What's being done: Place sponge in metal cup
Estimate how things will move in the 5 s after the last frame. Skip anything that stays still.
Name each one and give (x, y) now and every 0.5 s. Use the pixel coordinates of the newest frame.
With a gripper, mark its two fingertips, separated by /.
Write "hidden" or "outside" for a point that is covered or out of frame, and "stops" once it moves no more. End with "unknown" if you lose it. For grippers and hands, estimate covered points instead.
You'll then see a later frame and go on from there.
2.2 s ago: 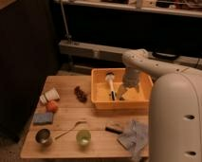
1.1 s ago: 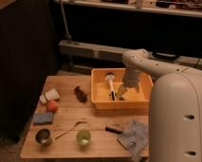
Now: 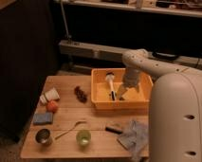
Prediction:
robot's right gripper: (118, 97)/(135, 92) (118, 97)/(135, 92) (115, 98)/(132, 89) (95, 96)/(109, 82) (72, 103)/(79, 82) (64, 107)/(68, 86) (58, 108)/(60, 86) (43, 112)/(40, 91) (37, 119)/(32, 99) (34, 125)/(28, 106) (39, 126)/(33, 109)

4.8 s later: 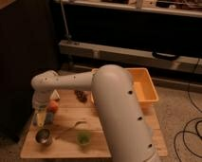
blue-gray sponge: (43, 118) (43, 118) (43, 118) (43, 120) (40, 111) (45, 110) (42, 122) (42, 128) (40, 133) (40, 135) (40, 136)
robot's right gripper: (37, 127)/(32, 109) (40, 125)/(35, 108) (41, 125)/(37, 113) (39, 122)/(38, 119) (35, 110)/(34, 109) (39, 106)/(39, 105) (36, 119)/(36, 118) (36, 126)/(35, 124) (33, 131)/(33, 130) (34, 133)/(33, 132) (34, 136)/(33, 134)

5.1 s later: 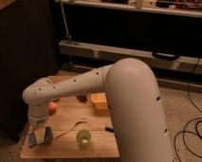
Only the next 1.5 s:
robot's right gripper: (34, 137)/(33, 134) (37, 143)/(32, 127) (38, 145)/(31, 124) (39, 144)/(32, 123)

